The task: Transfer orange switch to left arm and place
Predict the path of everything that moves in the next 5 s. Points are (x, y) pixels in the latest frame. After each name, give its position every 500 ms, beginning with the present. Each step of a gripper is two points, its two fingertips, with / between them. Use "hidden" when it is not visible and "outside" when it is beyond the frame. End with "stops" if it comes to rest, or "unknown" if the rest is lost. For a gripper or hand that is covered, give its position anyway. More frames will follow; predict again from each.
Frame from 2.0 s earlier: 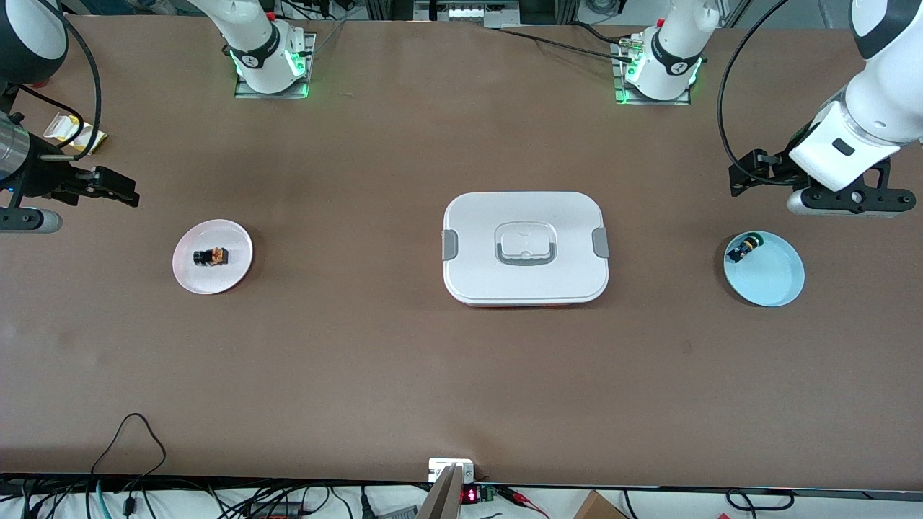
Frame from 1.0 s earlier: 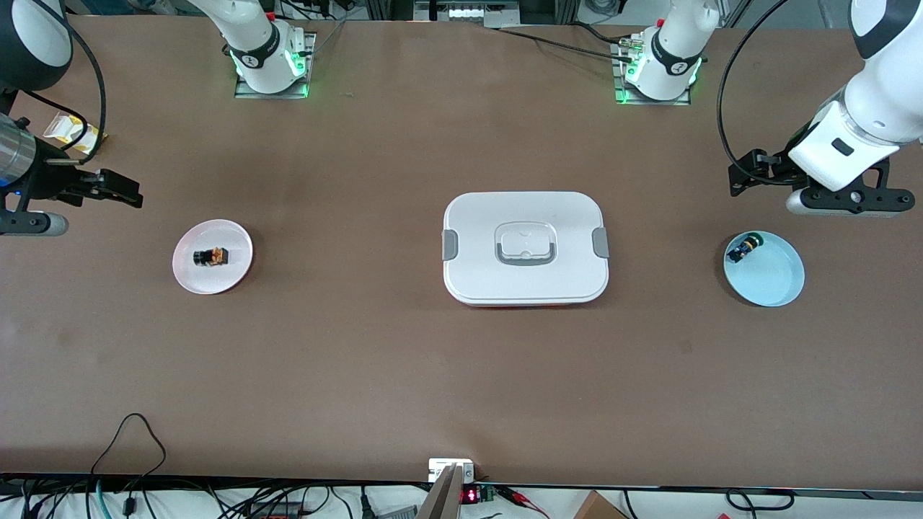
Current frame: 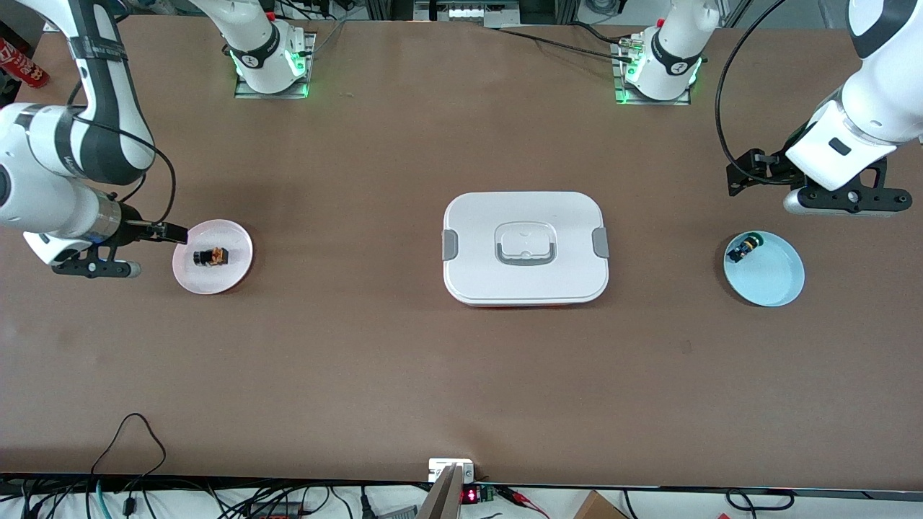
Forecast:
orange and black switch: (211, 257) (211, 257) (211, 257) (211, 257) (211, 257) (212, 256) (213, 253) (213, 246) (212, 239) (230, 234) (270, 227)
robot's right gripper: (140, 237)/(183, 240) (172, 247)/(211, 248) (174, 250)/(213, 250) (184, 256)/(223, 254) (187, 257)/(224, 255) (193, 258)/(230, 254) (201, 261)/(229, 256) (193, 264)/(222, 256) (192, 252)/(221, 234) (214, 251)/(236, 223) (267, 253)/(277, 216)

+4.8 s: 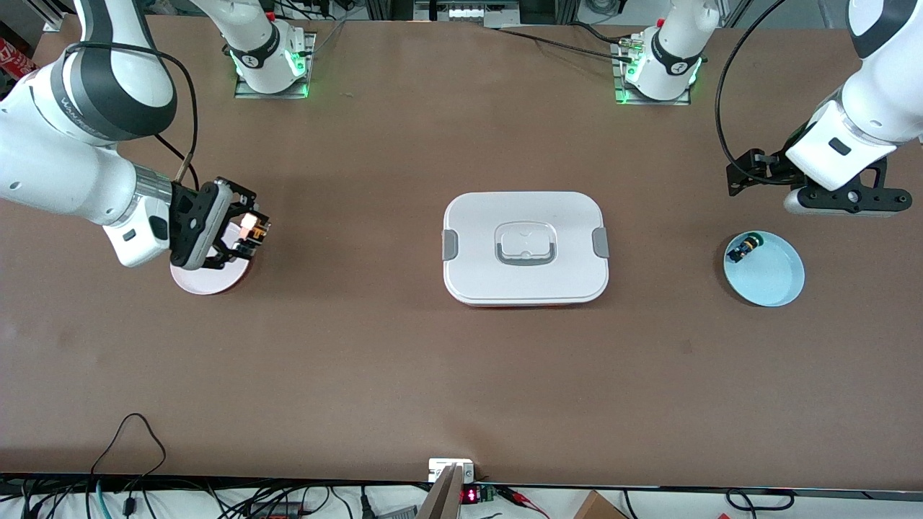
orange and black switch: (252, 234) (296, 216) (331, 205) (360, 196) (389, 188) (421, 181) (456, 175) (485, 169) (494, 168) stops
robot's left gripper: (732, 190)/(789, 193) (732, 190)/(789, 193) (732, 190)/(789, 193) (732, 190)/(789, 193) (709, 181)/(759, 185) (657, 160)/(695, 170) (612, 130)/(632, 156) (533, 148)/(542, 177) (511, 144)/(516, 166) (490, 146)/(496, 159) (489, 149)/(492, 158)
robot's right gripper: (248, 255)/(263, 220) (298, 239)/(302, 200) (350, 218)/(348, 178) (373, 212)/(369, 172) (403, 207)/(399, 167) (435, 202)/(431, 161) (470, 197)/(467, 156) (495, 189)/(494, 148) (507, 186)/(506, 145) stops

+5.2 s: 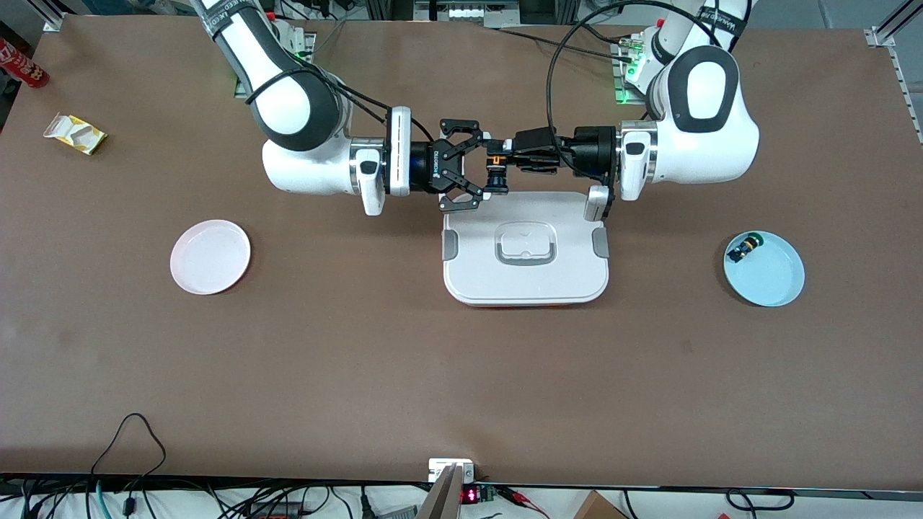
orange and black switch: (496, 169) (496, 167) (522, 176) (569, 185) (635, 196) (736, 235) (782, 256) (774, 268) (766, 280) stops
robot's left gripper: (489, 149)/(492, 158) (490, 150)/(493, 159) (507, 155)/(516, 168) (563, 163)/(577, 179) (639, 176)/(653, 193) (751, 215)/(762, 233) (800, 245)/(806, 263) (784, 275)/(789, 291) (777, 276)/(781, 291) stops
robot's right gripper: (507, 188)/(507, 146) (499, 195)/(500, 139) (475, 213)/(480, 157) (426, 225)/(426, 170) (381, 224)/(376, 171) (362, 220)/(362, 178) (316, 216)/(333, 192) (259, 201)/(294, 195) (178, 193)/(226, 192) (83, 187)/(142, 194) (83, 183)/(139, 188)

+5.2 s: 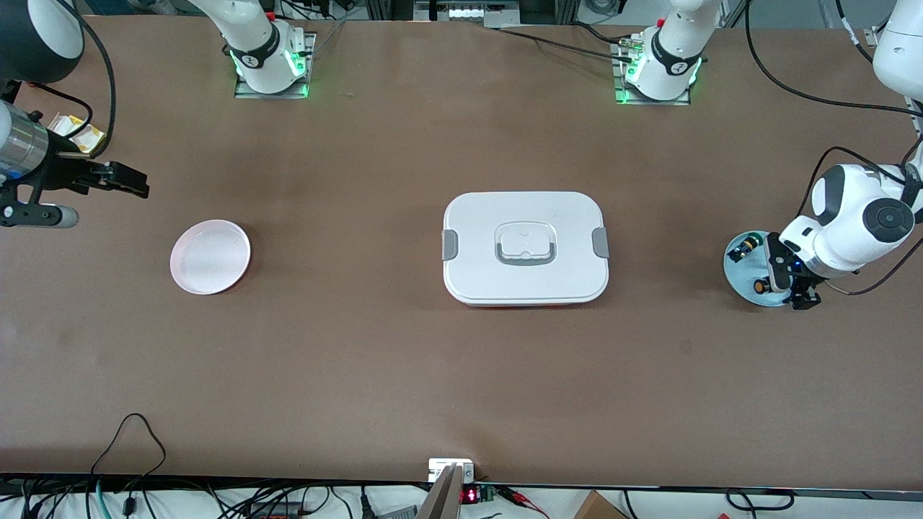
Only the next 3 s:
robot's left gripper: (780, 269)/(786, 301) (795, 258)/(801, 298) (811, 233)/(824, 279) (776, 203)/(815, 243) (738, 196)/(790, 217) (753, 213)/(811, 214) (755, 198)/(810, 196)
robot's right gripper: (90, 189)/(144, 193) (89, 177)/(143, 180) (82, 173)/(137, 177) stops

